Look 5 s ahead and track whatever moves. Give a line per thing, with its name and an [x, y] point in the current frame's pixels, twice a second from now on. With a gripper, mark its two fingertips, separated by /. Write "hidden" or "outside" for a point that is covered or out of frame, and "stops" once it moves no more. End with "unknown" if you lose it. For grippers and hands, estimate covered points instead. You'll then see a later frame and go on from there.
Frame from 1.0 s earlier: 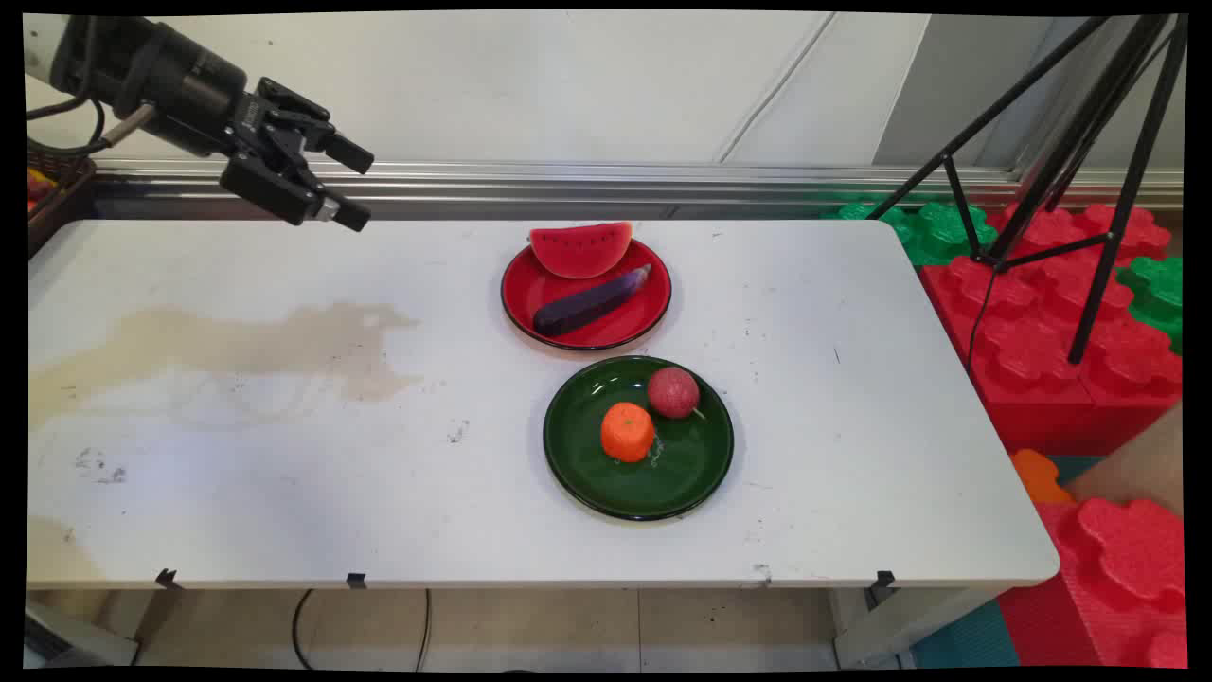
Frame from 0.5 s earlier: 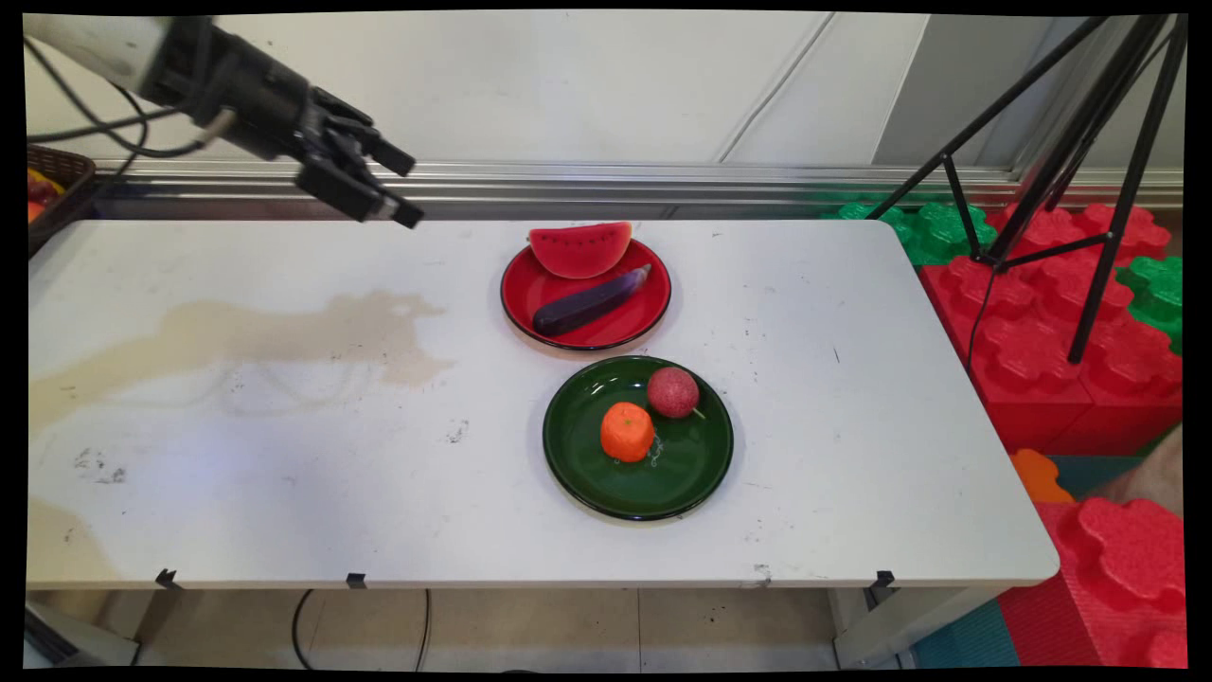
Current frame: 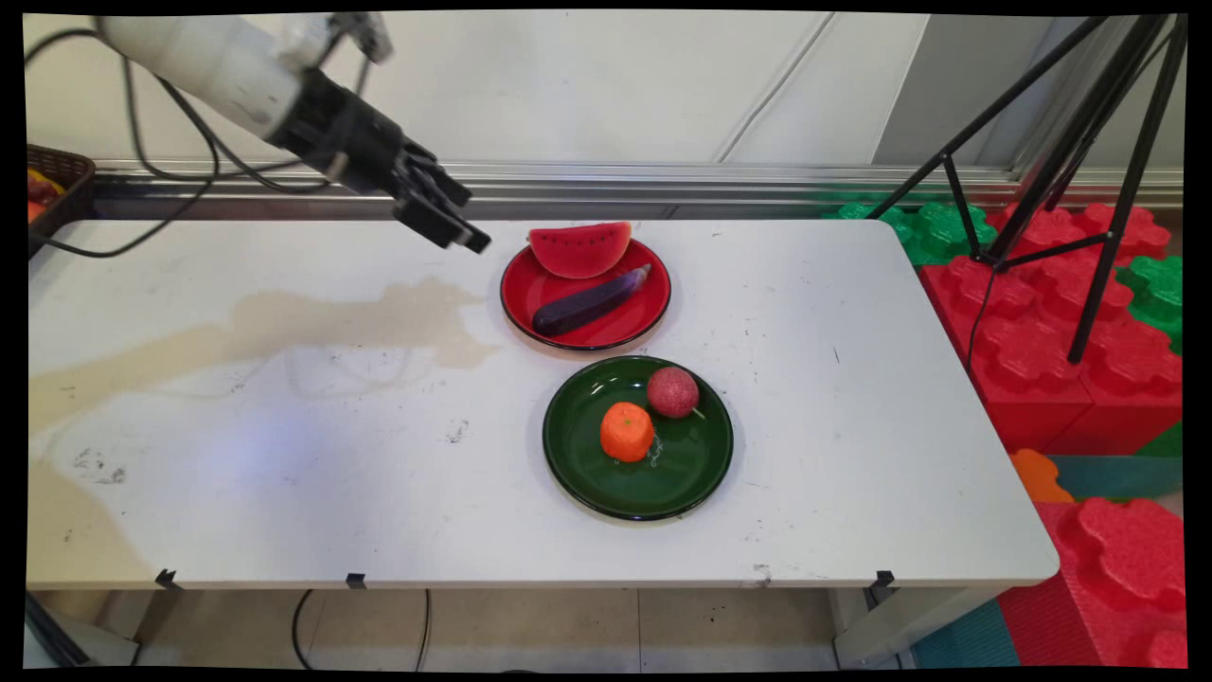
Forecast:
purple eggplant: [591, 301] [591, 301] [591, 301] [591, 301] [591, 295] [592, 285] [593, 275] [579, 261] [550, 264] [502, 298] [463, 344]
black robot gripper: [485, 244]/[466, 197] [519, 283]/[500, 239] [543, 318]/[525, 277] [555, 327]/[539, 291] [559, 321]/[546, 290] [561, 309]/[549, 283] [562, 297]/[552, 275] [548, 283]/[540, 262] [513, 285]/[510, 264] [458, 314]/[461, 291] [419, 359]/[425, 336]

